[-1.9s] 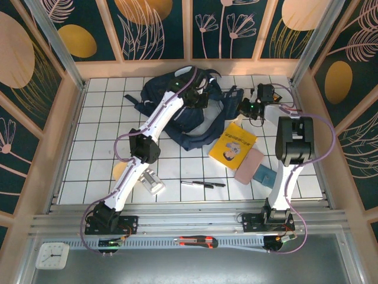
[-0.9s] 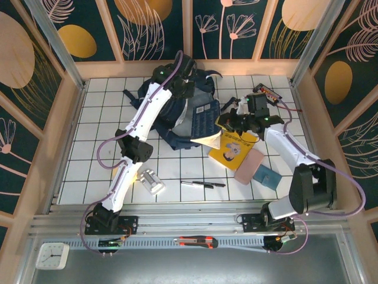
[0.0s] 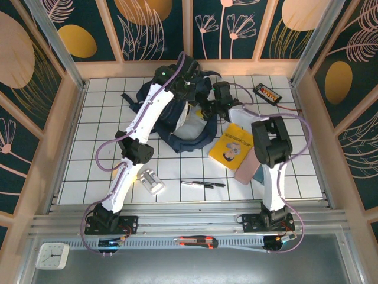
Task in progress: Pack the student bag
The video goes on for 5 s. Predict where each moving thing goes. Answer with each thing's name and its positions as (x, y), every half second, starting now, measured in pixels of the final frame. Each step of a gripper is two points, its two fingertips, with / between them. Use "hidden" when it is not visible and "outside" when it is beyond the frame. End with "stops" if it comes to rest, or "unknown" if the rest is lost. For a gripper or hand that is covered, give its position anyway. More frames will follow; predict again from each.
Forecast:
navy backpack: (177, 110) (178, 110) (179, 109) (179, 109) (179, 109) (179, 109) (178, 113) (179, 113) (175, 113) (170, 116) (171, 116)
yellow book: (233, 146) (233, 146) (233, 146) (235, 142) (237, 137) (241, 121) (216, 123) (200, 116) (192, 110) (183, 111) (180, 111)
robot's left gripper: (185, 96)/(186, 96) (189, 99)/(189, 99) (196, 106)/(196, 106) (202, 112)/(203, 112) (202, 112)/(202, 113) (195, 104)/(196, 105) (186, 100)/(186, 100) stops
robot's right gripper: (187, 102)/(196, 112) (239, 119)/(252, 129) (251, 139)/(260, 147) (239, 132)/(247, 139) (233, 131)/(234, 132) (249, 109)/(250, 110) (222, 114)/(223, 116) (215, 107)/(216, 109) (202, 101)/(203, 102) (188, 106)/(189, 108) (184, 100)/(190, 109)

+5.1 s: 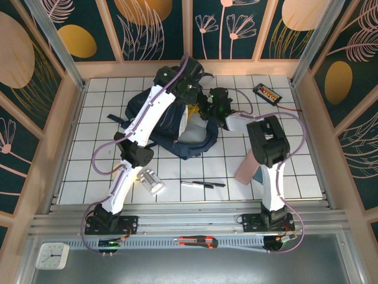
navy backpack: (171, 117) (170, 117) (169, 116) (162, 116) (154, 115) (149, 114) (158, 110) (167, 107) (184, 108) stops
robot's left gripper: (185, 99)/(185, 99) (182, 99)/(189, 100) (170, 106)/(189, 110) (150, 131)/(172, 131) (133, 130)/(150, 122) (118, 142)/(131, 130) (108, 141)/(120, 127) (110, 141)/(122, 127) (127, 133)/(136, 121) (149, 128)/(157, 118) (161, 119)/(161, 119)
robot's right gripper: (188, 99)/(195, 109) (205, 106)/(217, 117) (216, 111)/(231, 122) (196, 133)/(212, 141) (173, 131)/(188, 141) (187, 124)/(196, 131) (159, 126)/(172, 136) (185, 124)/(185, 124) (213, 106)/(223, 116) (216, 116)/(231, 127) (216, 110)/(231, 121)

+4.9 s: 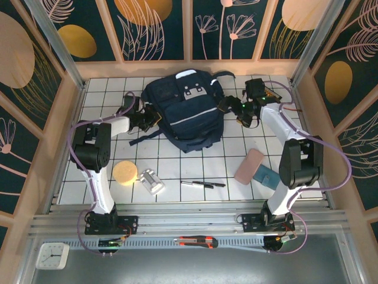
navy backpack: (185, 109) (186, 110) (185, 111) (185, 112) (185, 113) (185, 113) (182, 115) (179, 116) (176, 118) stops
robot's left gripper: (159, 120)/(159, 120) (164, 117)/(164, 117) (164, 116)/(164, 115) (165, 115)/(165, 115) (164, 116)/(164, 116) (165, 118)/(165, 118) (161, 122)/(161, 121) (159, 122)/(159, 121) (157, 125)/(157, 124) (155, 126)/(155, 126) (156, 128)/(156, 127)
robot's right gripper: (221, 109)/(236, 120) (187, 122)/(195, 126) (178, 130)/(187, 135) (175, 140)/(181, 142) (174, 142)/(177, 144) (184, 140)/(184, 140) (203, 137)/(203, 137) (188, 139)/(196, 145) (176, 146)/(184, 150) (169, 152)/(175, 154) (170, 156)/(173, 157)

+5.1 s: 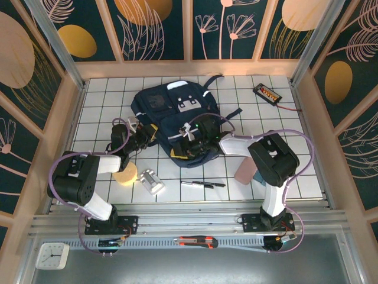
robot's left gripper: (156, 129)/(156, 128) (155, 130)/(155, 130) (155, 132)/(155, 132) (152, 145)/(157, 133) (154, 143)/(160, 131) (157, 144)/(165, 134) (161, 147)/(168, 138) (171, 134)/(171, 133) (170, 123)/(170, 122) (170, 121)/(171, 119) (169, 119)/(169, 118)
robot's right gripper: (171, 156)/(175, 157) (176, 157)/(180, 158) (180, 154)/(183, 155) (182, 157)/(187, 159) (181, 155)/(186, 157) (181, 155)/(186, 157) (181, 155)/(186, 157) (182, 151)/(190, 154) (185, 142)/(193, 143) (194, 153)/(196, 152) (204, 140)/(214, 141)

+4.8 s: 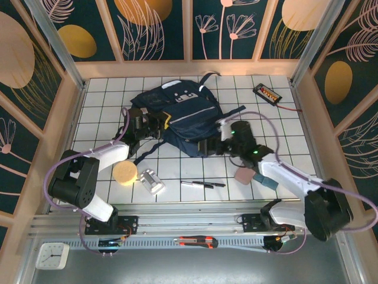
navy backpack: (179, 115) (178, 116) (176, 118) (173, 119) (171, 121) stops
robot's left gripper: (169, 118)/(169, 117) (169, 120)/(169, 118) (167, 123)/(167, 122) (167, 125)/(167, 124) (166, 127)/(166, 126) stops
robot's right gripper: (199, 145)/(213, 141) (195, 141)/(204, 145) (179, 149)/(188, 152) (176, 149)/(183, 154) (180, 143)/(184, 148) (182, 144)/(185, 147) (183, 145)/(185, 146) (185, 147)/(186, 149) (186, 148)/(187, 150) stops

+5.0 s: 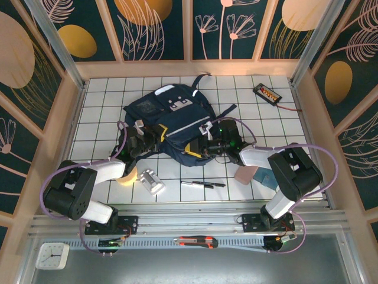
navy backpack: (172, 122) (172, 122) (172, 124) (173, 123) (168, 118) (161, 114) (159, 112) (162, 113) (165, 115) (158, 114) (161, 120)
robot's left gripper: (166, 130)/(166, 128) (166, 130)/(166, 128) (165, 132)/(166, 131) (162, 132)/(162, 131) (153, 118)/(154, 117) (131, 122)/(141, 108) (150, 142)/(156, 130) (149, 136)/(149, 136) (146, 138)/(146, 138) (144, 141)/(145, 141) (144, 133)/(159, 125)
robot's right gripper: (186, 150)/(188, 152) (187, 152)/(188, 153) (194, 152)/(194, 153) (217, 149)/(217, 149) (207, 136)/(207, 136) (178, 133)/(178, 133) (172, 131)/(172, 131) (192, 130)/(192, 130) (212, 113)/(212, 113) (204, 101)/(204, 101) (203, 106)/(203, 106)

